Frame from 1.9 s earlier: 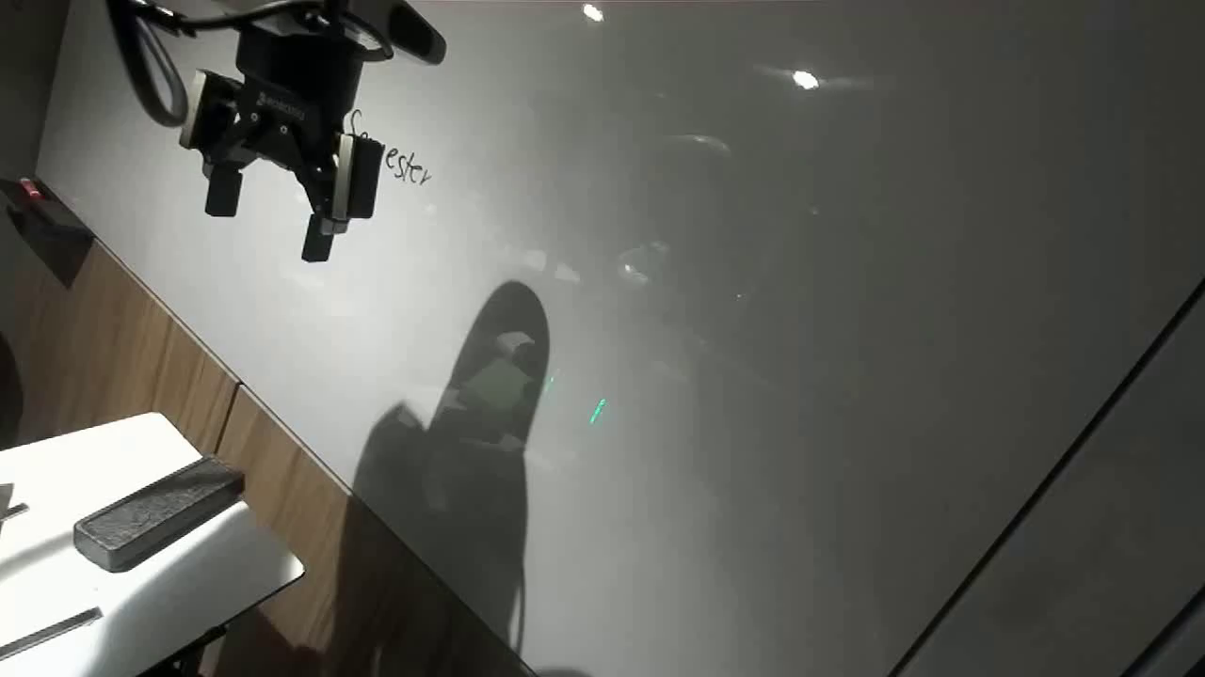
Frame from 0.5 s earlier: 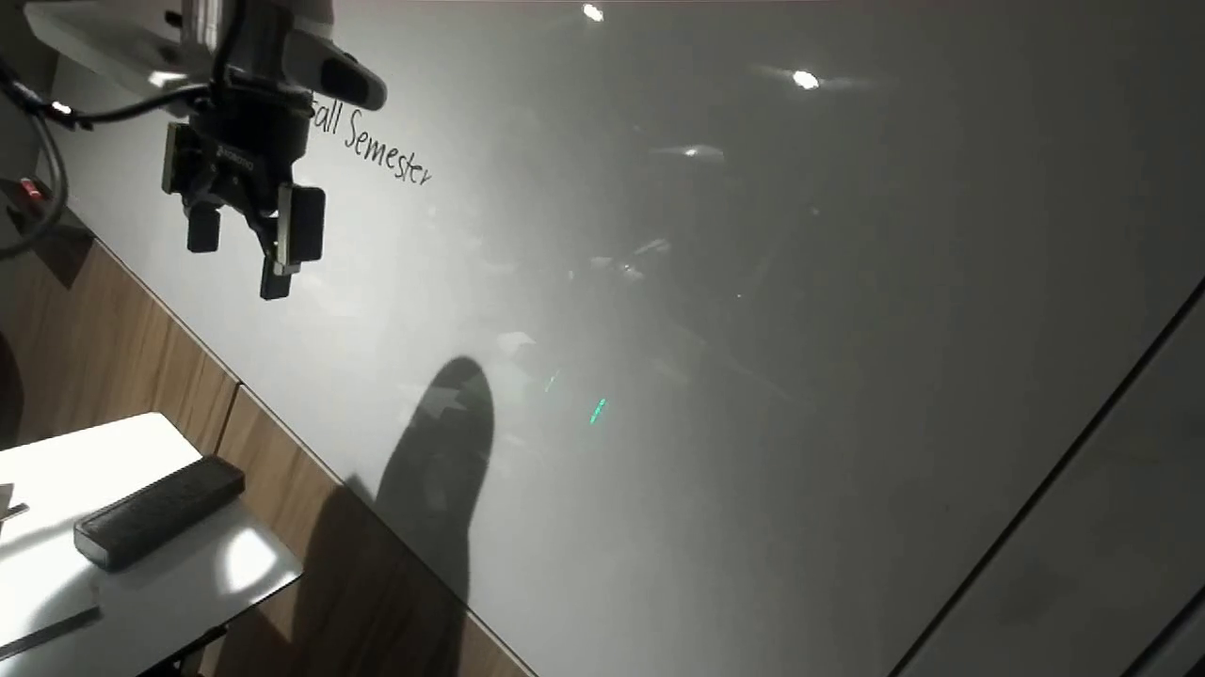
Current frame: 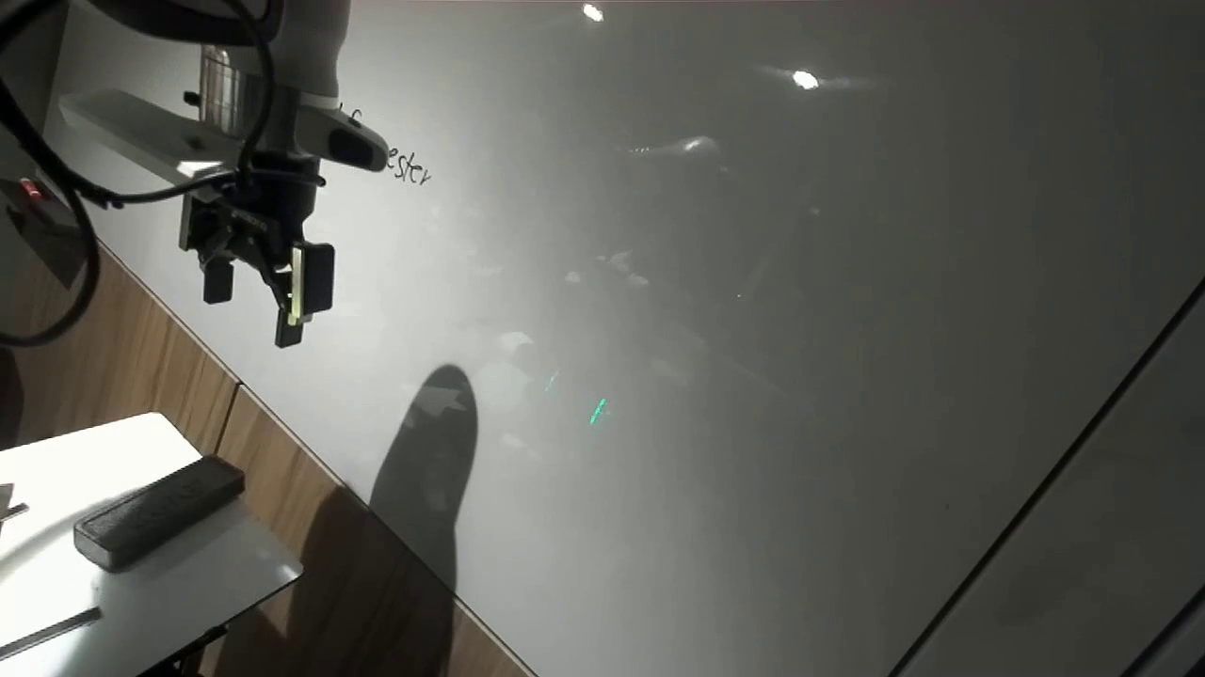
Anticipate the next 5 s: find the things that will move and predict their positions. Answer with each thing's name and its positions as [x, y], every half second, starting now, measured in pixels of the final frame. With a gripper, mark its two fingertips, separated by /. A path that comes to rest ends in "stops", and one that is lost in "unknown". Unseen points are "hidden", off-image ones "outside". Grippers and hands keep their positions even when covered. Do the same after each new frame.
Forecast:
dark whiteboard eraser: [160, 513] [160, 513] [160, 513] [161, 512] [169, 499] [175, 491] [175, 491] [175, 491] [175, 491] [175, 491] [150, 477]
gripper: [287, 342]/[222, 303] [255, 396]/[188, 355] [206, 457]/[137, 413] [157, 521]/[87, 477] [212, 499]/[144, 464] [282, 446]/[214, 418] [286, 464]/[215, 437] [275, 466]/[202, 439] [292, 481]/[212, 461] [302, 520]/[217, 506] [272, 519]/[190, 505]

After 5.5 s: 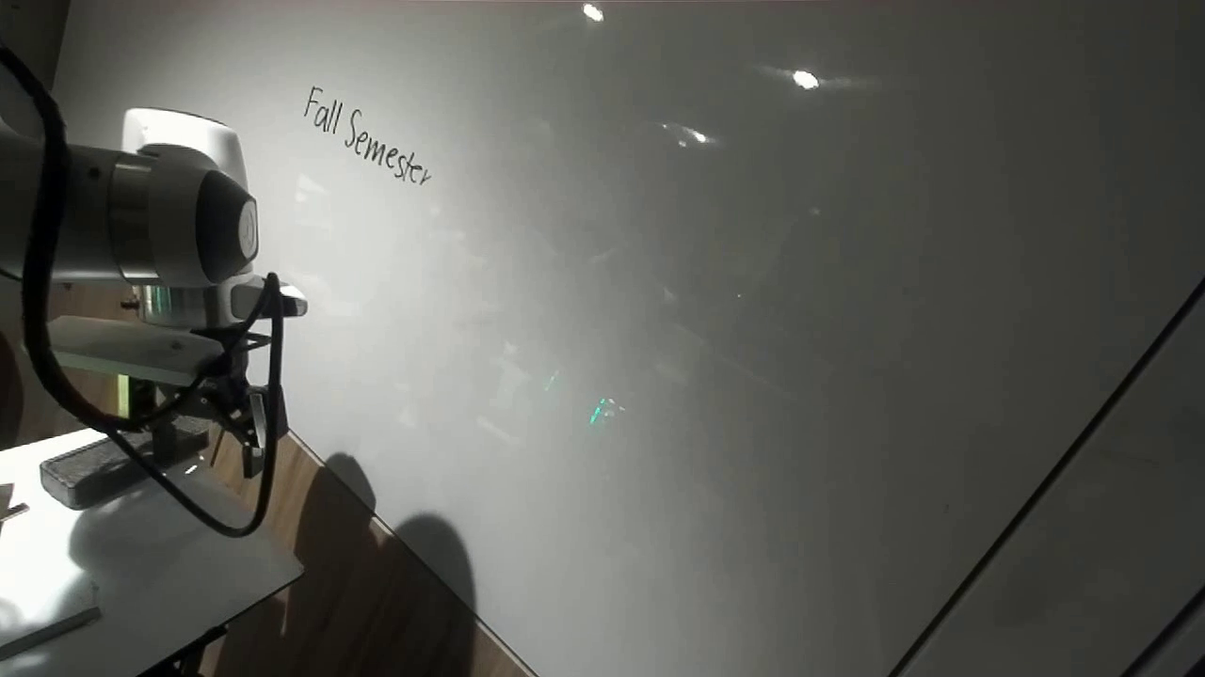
dark whiteboard eraser: [124, 463] [114, 457] [113, 457] [113, 457] [113, 457] [113, 457] [113, 457] [112, 457] [109, 457] [96, 453] [106, 458]
gripper: [252, 471]/[173, 459] [239, 461]/[165, 445] [246, 434]/[177, 411] [214, 390]/[137, 363] [197, 384]/[114, 358] [159, 396]/[73, 368] [134, 415]/[55, 386] [169, 442]/[91, 423] [144, 466]/[64, 449] [99, 479]/[17, 461] [144, 476]/[72, 458]

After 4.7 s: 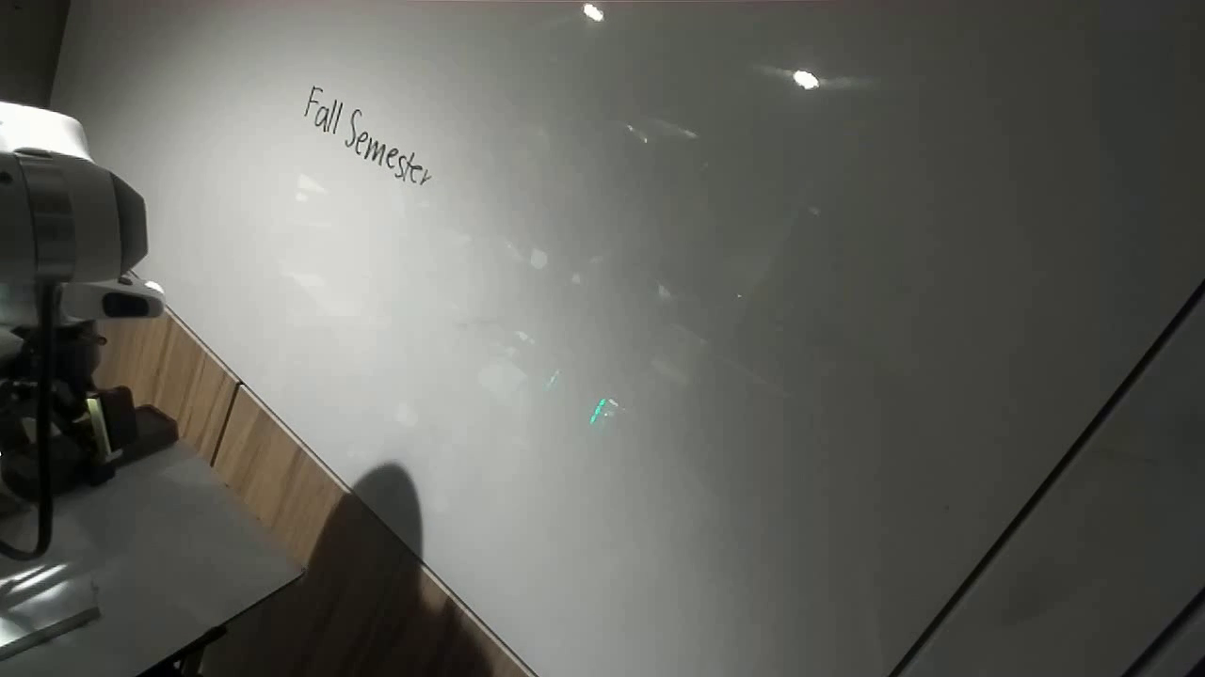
dark whiteboard eraser: [90, 451] [113, 462] [119, 467] stops
gripper: [100, 480]/[18, 463] [171, 474]/[105, 453] [194, 487]/[134, 462] [180, 460]/[123, 431] [221, 437]/[164, 411] [203, 439]/[143, 410] [195, 433]/[133, 404] [172, 452]/[107, 421] [134, 477]/[65, 446] [134, 496]/[72, 463] [122, 500]/[84, 479]

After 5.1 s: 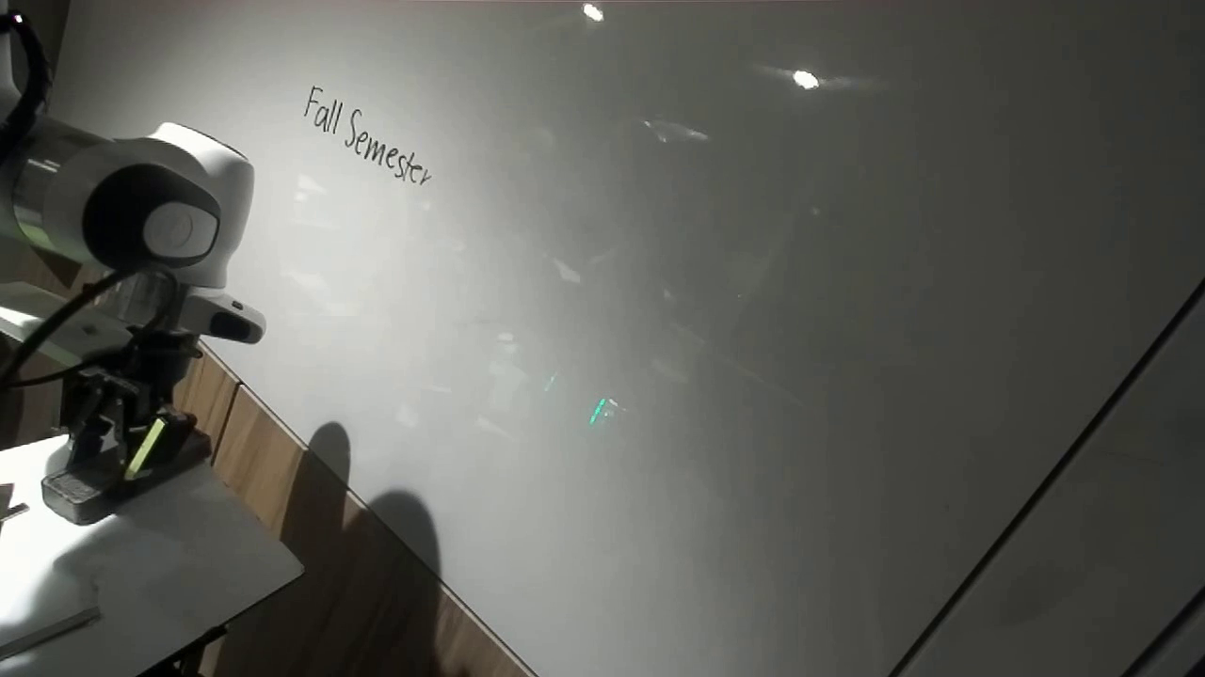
dark whiteboard eraser: [126, 472] [171, 414] [261, 316] [338, 234] [373, 199] [388, 174] [380, 187] [364, 220] [368, 230] [396, 213] [412, 188]
gripper: [121, 497]/[83, 476] [166, 440]/[128, 422] [265, 339]/[227, 325] [344, 254]/[309, 242] [376, 225]/[343, 213] [397, 191]/[366, 179] [376, 199]/[347, 187] [357, 247]/[331, 234] [356, 259]/[330, 245] [400, 243]/[375, 229] [417, 215]/[392, 203]

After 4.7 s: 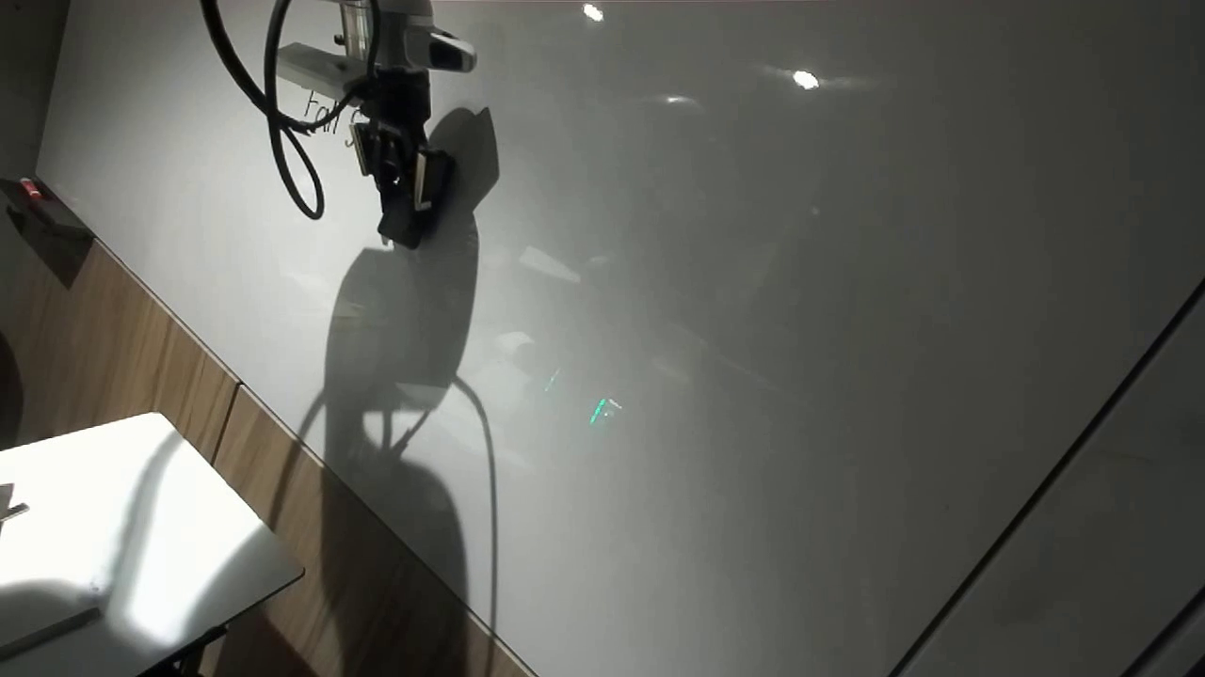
dark whiteboard eraser: [416, 197] [406, 179] [375, 164] [373, 176] [371, 188] [362, 192] [352, 194] [341, 195] [351, 181] [362, 167] [365, 156]
gripper: [417, 226]/[392, 213] [408, 209]/[382, 196] [379, 194]/[352, 182] [399, 194]/[372, 182] [378, 211]/[351, 199] [357, 268]/[330, 256] [355, 275]/[327, 263] [343, 233]/[314, 223] [344, 216]/[314, 205] [366, 198]/[337, 187] [370, 186]/[341, 175]

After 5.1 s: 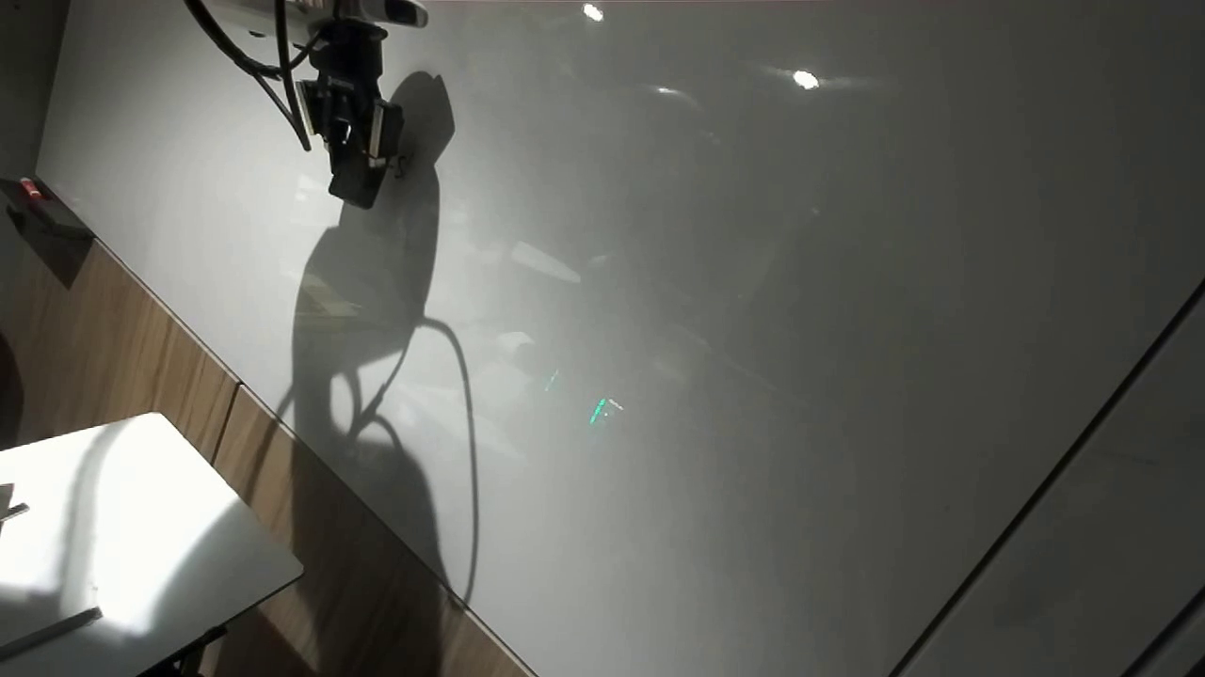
dark whiteboard eraser: [365, 154] [371, 147] [350, 134] [327, 119] [324, 128] [327, 135] [356, 155] [396, 184] [417, 198] [390, 181] [367, 165]
gripper: [370, 185]/[342, 175] [377, 178]/[348, 169] [355, 165]/[326, 157] [334, 150]/[304, 141] [331, 157]/[301, 151] [335, 164]/[304, 158] [364, 185]/[335, 180] [407, 216]/[377, 213] [426, 234]/[396, 228] [396, 198]/[364, 190] [364, 198]/[332, 190]

